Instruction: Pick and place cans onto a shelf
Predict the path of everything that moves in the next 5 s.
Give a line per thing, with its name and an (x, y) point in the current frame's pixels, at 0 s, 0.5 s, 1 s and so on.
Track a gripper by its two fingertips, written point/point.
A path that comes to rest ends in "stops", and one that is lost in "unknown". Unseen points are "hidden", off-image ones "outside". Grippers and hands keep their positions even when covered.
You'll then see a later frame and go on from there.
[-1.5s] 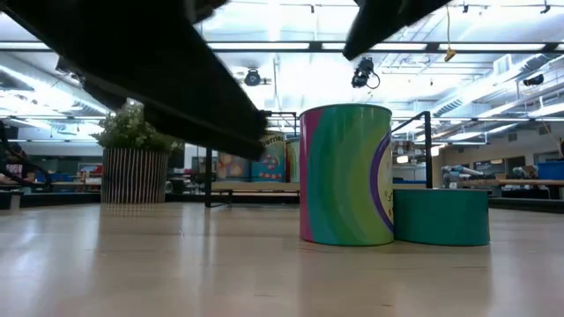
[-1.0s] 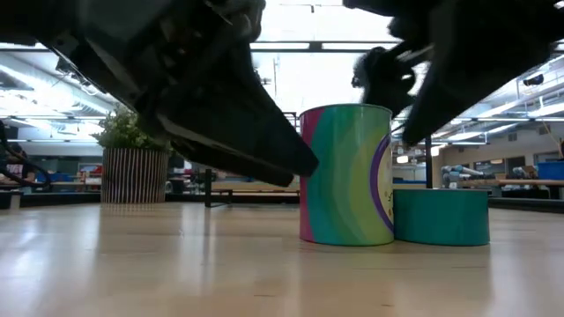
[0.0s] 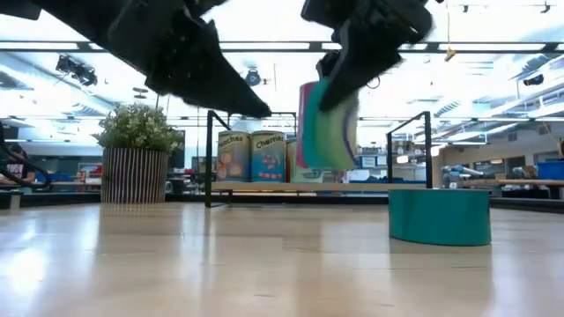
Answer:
tall green rainbow-striped can: (328, 124) (335, 133) (343, 143) (345, 149) (344, 154) (342, 157) (339, 160) stops
short teal can: (440, 217) (440, 217) (440, 217) (440, 217) (440, 217) (440, 217) (440, 217) (440, 217) (440, 217) (414, 215) (388, 213)
robot's left gripper: (264, 121)/(268, 119) (238, 71)/(239, 65) (237, 56)/(239, 49) (233, 57)/(234, 48) (233, 69)/(236, 60) (233, 69)/(236, 60) (233, 71)/(235, 61) (229, 79)/(227, 67) (221, 95)/(218, 84) stops
robot's right gripper: (320, 115)/(307, 123) (343, 85)/(335, 95) (338, 130)/(340, 130) (326, 140)/(329, 140) (330, 147)/(332, 152) (326, 148)/(327, 151) (330, 144)/(331, 146) (344, 111)/(335, 122) (432, 127)/(373, 146) (495, 210)/(388, 198) (457, 220)/(385, 207)

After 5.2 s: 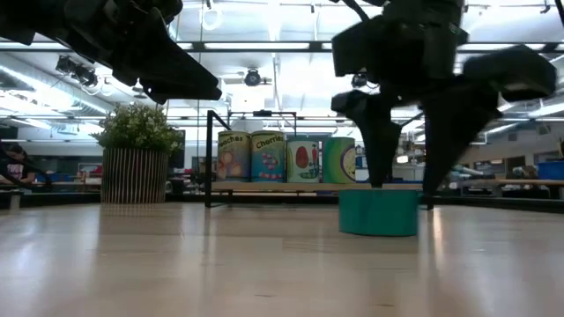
short teal can: (378, 212) (377, 212) (376, 212) (368, 211) (361, 197) (368, 150) (378, 154) (370, 158) (368, 165) (369, 174) (369, 174)
robot's left gripper: (221, 95)/(217, 84) (219, 96)/(216, 85) (220, 95)/(216, 82) (222, 94)/(219, 82) (220, 95)/(217, 83) (220, 95)/(217, 83) (221, 95)/(217, 83) (220, 95)/(217, 83) (220, 95)/(217, 83) (219, 98)/(215, 87) (192, 45)/(186, 32)
robot's right gripper: (425, 197)/(375, 189) (381, 119)/(366, 125) (407, 148)/(357, 154) (403, 210)/(336, 192) (385, 218)/(341, 204) (380, 151)/(360, 145) (380, 159)/(374, 152) (373, 163)/(369, 155) (369, 171)/(366, 165) (379, 160)/(373, 154) (365, 107)/(362, 107)

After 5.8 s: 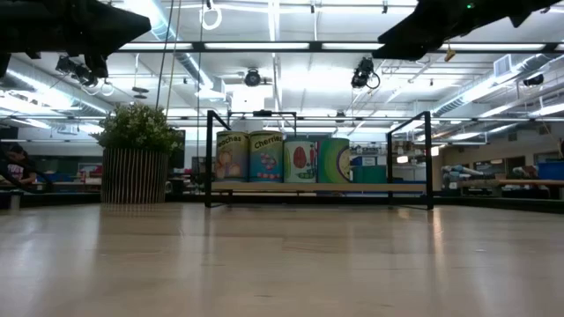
robot's left gripper: (151, 24)/(150, 19) (143, 17)/(143, 17) (131, 18)/(131, 18) (117, 1)/(117, 1) outside (118, 0)/(118, 0) outside outside (132, 55)/(132, 55) (132, 61)/(131, 60) (132, 61)/(131, 60)
robot's right gripper: (374, 43)/(369, 56) (404, 33)/(394, 52) (419, 40)/(410, 61) (428, 40)/(421, 57) (436, 38)/(432, 49) (432, 51)/(430, 56) (440, 33)/(439, 34) stops

